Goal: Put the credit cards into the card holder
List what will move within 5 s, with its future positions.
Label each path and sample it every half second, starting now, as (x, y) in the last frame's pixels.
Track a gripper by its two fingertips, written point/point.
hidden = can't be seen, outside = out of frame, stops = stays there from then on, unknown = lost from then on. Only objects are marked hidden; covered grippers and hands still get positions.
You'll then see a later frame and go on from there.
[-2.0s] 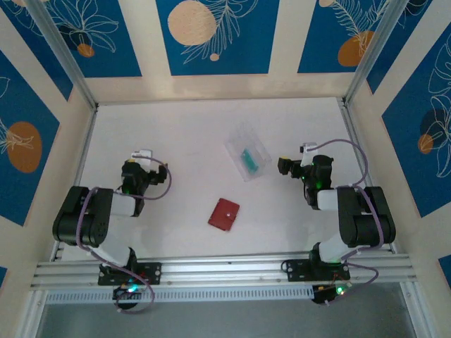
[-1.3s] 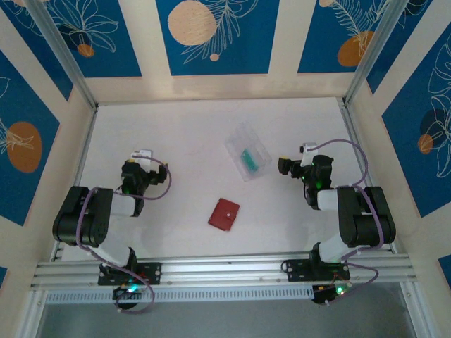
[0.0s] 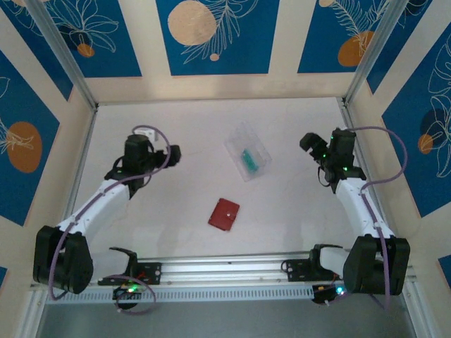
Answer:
robot's left gripper: (153, 151)/(176, 149) (206, 188)/(215, 189) (214, 205)/(219, 205) (216, 207)/(219, 207) (211, 203)/(215, 203) (219, 201)/(221, 201) (221, 201)/(222, 201) stops
robot's right gripper: (307, 139)/(325, 153) (261, 204)/(263, 204) (238, 206)/(238, 206) (234, 201)/(235, 201) (230, 194)/(235, 193) (228, 207)/(234, 206) (228, 212)/(235, 210) (232, 211)/(233, 210) (243, 207)/(244, 207) (250, 206)/(256, 207) (244, 199)/(251, 199)

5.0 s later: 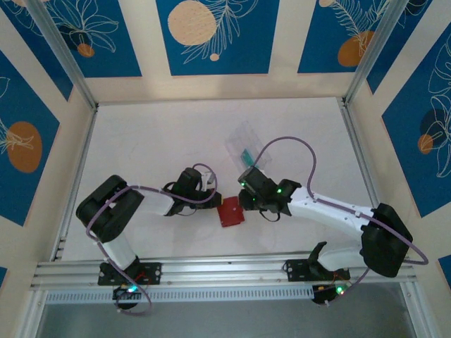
red card holder: (230, 211) (230, 211) (231, 211) (235, 211) (239, 210) (243, 210) (245, 206) (243, 207) (247, 206) (252, 204) (253, 204)
robot's left gripper: (223, 201)/(223, 201) (223, 201)/(223, 201) (224, 202)/(224, 202) (224, 202)/(224, 202) (224, 202)/(224, 202) (219, 204)/(223, 204) (216, 207)/(219, 206) (210, 207)/(212, 206) (201, 207)/(204, 206) (209, 200)/(211, 199) (208, 201)/(210, 201)
robot's right gripper: (244, 199)/(252, 199) (232, 205)/(239, 205) (233, 207)/(242, 208) (236, 208)/(240, 208) (231, 205)/(231, 205) (249, 201)/(250, 201) (238, 197)/(239, 196) (222, 207)/(230, 204) (220, 208)/(230, 207) (221, 205)/(231, 203) (237, 203)/(256, 197)

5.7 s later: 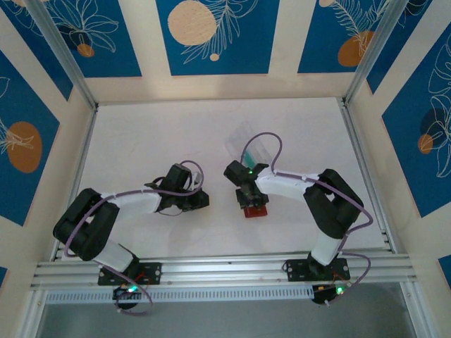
red card holder: (254, 204) (245, 206) (236, 207) (233, 208) (238, 208) (238, 208) (234, 208) (233, 208) (233, 207) (235, 206) (238, 206)
robot's left gripper: (208, 204)/(210, 203) (206, 205)/(209, 204) (206, 194)/(210, 193) (224, 206)/(228, 206) stops
robot's right gripper: (248, 203)/(257, 201) (248, 202)/(250, 202) (232, 201)/(233, 201) (240, 201)/(241, 202) (252, 202)/(257, 205) (258, 200)/(270, 203) (237, 198)/(244, 198) (231, 206)/(245, 202) (228, 222)/(244, 214) (229, 216)/(246, 208) (238, 209)/(255, 204)

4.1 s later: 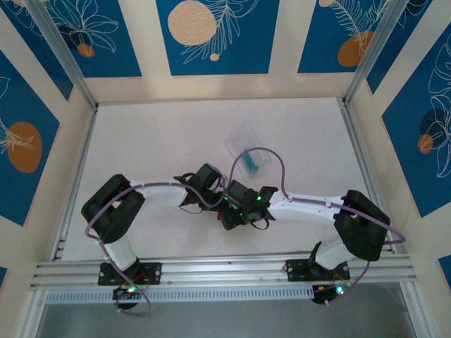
red card holder: (233, 207) (235, 206) (239, 206) stops
robot's left gripper: (225, 207)/(228, 208) (224, 207)/(227, 207) (224, 207)/(227, 208) (224, 208)/(227, 208) (238, 197)/(241, 197) (241, 202)/(244, 202) stops
robot's right gripper: (228, 222)/(244, 214) (230, 214)/(248, 207) (240, 209)/(257, 204) (251, 207)/(265, 207) (252, 209)/(260, 210) (252, 210)/(260, 211) (252, 199)/(259, 199) stops

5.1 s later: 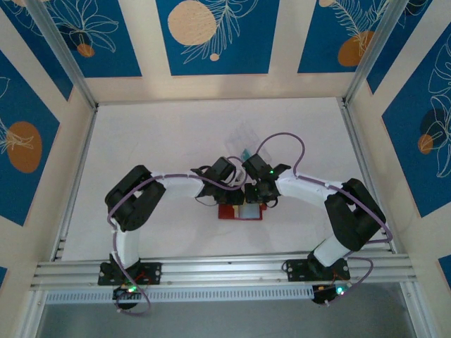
robot's left gripper: (241, 203)/(243, 203) (241, 203)/(243, 203) (241, 203)/(243, 203) (241, 203)/(243, 203) (242, 203)/(244, 203) (238, 204)/(241, 204) (223, 213)/(226, 212) (222, 213)/(225, 212) (212, 209)/(215, 208) (219, 205)/(222, 204) (218, 200)/(220, 199)
robot's right gripper: (250, 198)/(257, 197) (250, 197)/(257, 196) (250, 198)/(252, 198) (249, 199)/(252, 198) (245, 206)/(253, 208) (245, 208)/(246, 208) (244, 205)/(246, 205) (228, 208)/(237, 208) (220, 208)/(234, 209) (224, 205)/(239, 206) (223, 202)/(239, 205)

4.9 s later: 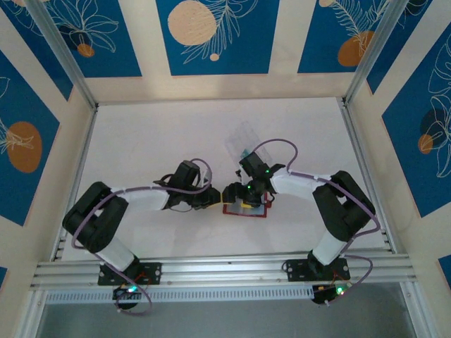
robot's left gripper: (220, 201)/(222, 200) (215, 192)/(217, 191) (236, 195)/(239, 194) (233, 203)/(236, 202) stops
robot's right gripper: (225, 202)/(241, 205) (223, 191)/(238, 192) (249, 162)/(261, 163) (247, 152)/(258, 152) (246, 155)/(256, 154) (243, 158)/(253, 156) (240, 159)/(249, 158) (239, 160)/(246, 159) (240, 159)/(246, 159) stops

